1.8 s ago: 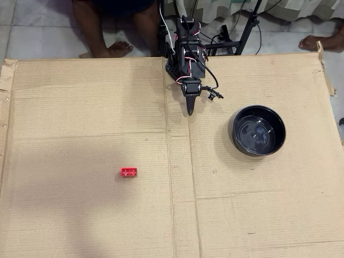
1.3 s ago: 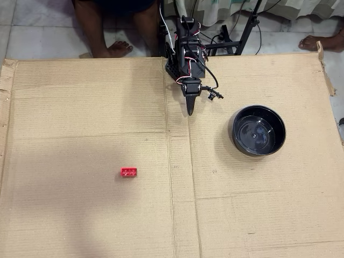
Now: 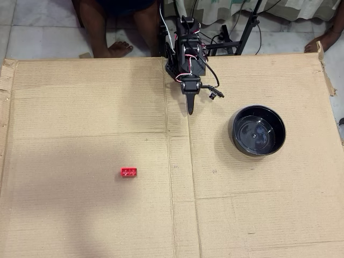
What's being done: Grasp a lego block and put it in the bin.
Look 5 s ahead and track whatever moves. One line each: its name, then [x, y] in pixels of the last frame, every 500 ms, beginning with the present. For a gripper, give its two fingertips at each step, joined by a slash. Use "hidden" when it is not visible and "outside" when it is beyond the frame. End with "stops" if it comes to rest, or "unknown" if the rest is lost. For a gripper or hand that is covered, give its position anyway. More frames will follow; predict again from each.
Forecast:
gripper: [190, 115]/[191, 115] [193, 112]/[185, 116] [184, 128]/[168, 131] [140, 160]/[130, 165] [115, 163]/[106, 171] [121, 155]/[113, 166] [130, 162]/[123, 174] [129, 171]/[122, 183] [128, 170]/[121, 182] [129, 171]/[122, 182] [128, 171]/[125, 176]

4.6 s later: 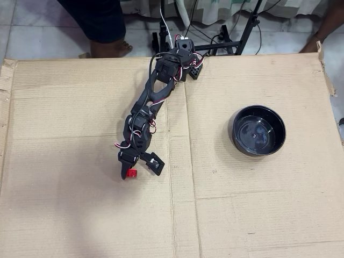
red lego block: [130, 173] [130, 173] [132, 169] [159, 171] [206, 170] [237, 152] [253, 126] [262, 115] [255, 124] [246, 138] [248, 137]
gripper: [128, 171]/[124, 180] [128, 171]/[125, 176] [131, 168]/[128, 172] [152, 171]/[151, 176] [203, 172]/[204, 177] [242, 149]/[245, 154] [250, 123]/[254, 128] [256, 115]/[261, 119] [258, 114]/[269, 123] [248, 122]/[259, 134] [213, 138]/[216, 152]

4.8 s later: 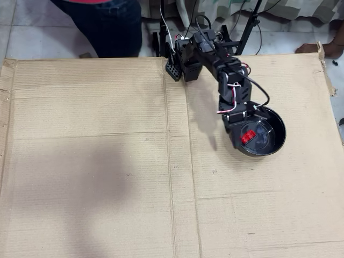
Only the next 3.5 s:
gripper: [228, 134]/[236, 148] [198, 131]/[199, 144] [195, 110]/[195, 120] [192, 111]/[193, 116] [191, 115]/[191, 119] [190, 117]/[191, 122] [190, 117]/[190, 119] [190, 116]/[190, 116]

